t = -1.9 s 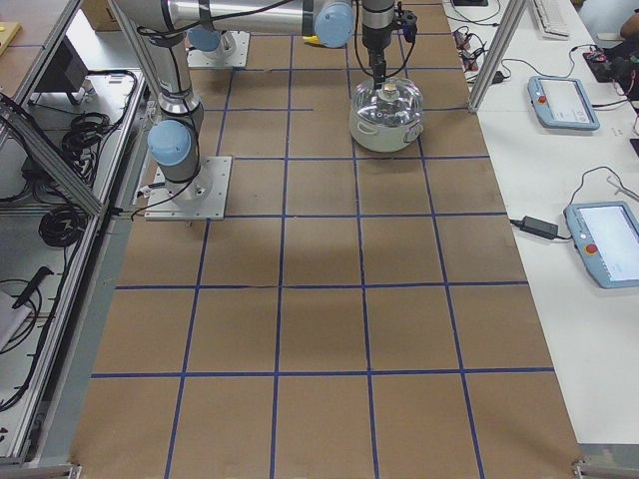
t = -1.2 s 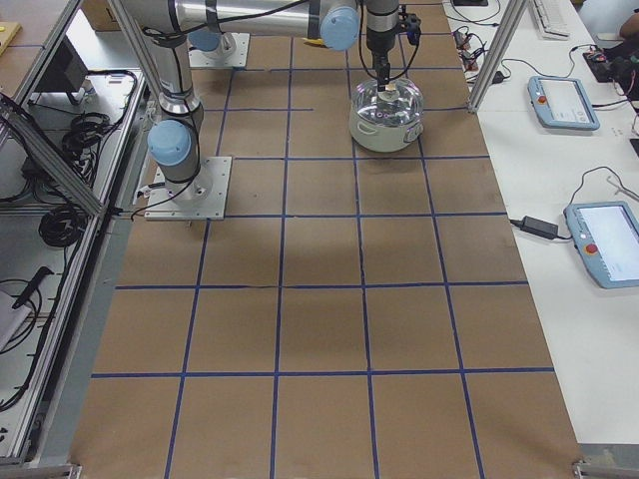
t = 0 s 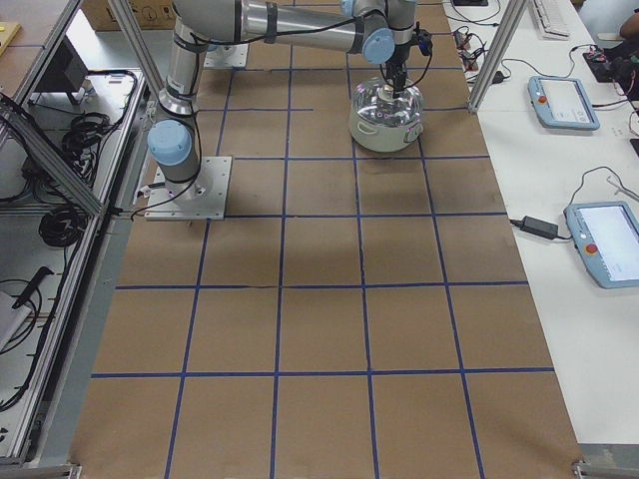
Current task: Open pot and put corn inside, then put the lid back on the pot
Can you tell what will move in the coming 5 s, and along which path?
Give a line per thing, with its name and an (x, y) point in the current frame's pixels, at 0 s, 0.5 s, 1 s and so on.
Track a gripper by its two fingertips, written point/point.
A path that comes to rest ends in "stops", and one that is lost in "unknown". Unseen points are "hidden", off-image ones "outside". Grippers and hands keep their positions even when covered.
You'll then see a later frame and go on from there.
glass pot lid: (387, 100) (387, 100) (387, 100) (388, 93) (389, 84) (388, 76) (368, 86) (352, 95) (359, 94) (365, 93) (370, 93)
yellow corn cob: hidden hidden hidden hidden hidden (324, 39) (324, 39) (325, 39) (329, 38) (332, 37) (338, 38)
robot's left gripper: outside outside outside outside outside outside (346, 2)/(346, 14) (342, 23)/(340, 34) (334, 35)/(332, 45) (334, 39)/(334, 44) (347, 38)/(347, 42)
robot's right gripper: (390, 80)/(396, 97) (392, 80)/(399, 98) (391, 81)/(397, 98) (390, 86)/(394, 96) (391, 77)/(395, 86) (392, 61)/(396, 71) (372, 62)/(375, 73) (358, 77)/(361, 89) (363, 77)/(366, 88) (373, 72)/(376, 83) (373, 74)/(377, 85)

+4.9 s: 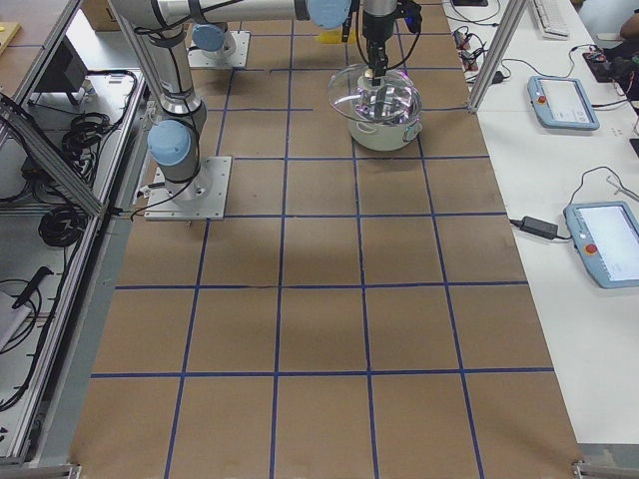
glass pot lid: (370, 93) (369, 95) (367, 97) (367, 98) (368, 98) (369, 98) (374, 94) (382, 87) (386, 89) (390, 91) (390, 94)
yellow corn cob: (335, 36) (358, 51) (380, 66) (389, 79) (388, 91) (386, 103) (385, 109) stops
robot's left gripper: (345, 38)/(344, 41) (367, 45)/(368, 48) (389, 64)/(390, 68) (399, 84)/(400, 88) (400, 81)/(402, 92) (396, 52)/(398, 65) (373, 9)/(372, 21) outside outside stops
robot's right gripper: (373, 74)/(377, 85) (372, 79)/(375, 89) (370, 79)/(373, 90) (370, 80)/(373, 91) (371, 80)/(374, 91) (371, 80)/(374, 90) (375, 81)/(378, 91) (388, 67)/(391, 76) (397, 72)/(401, 81) (396, 76)/(400, 85) (393, 79)/(397, 88)

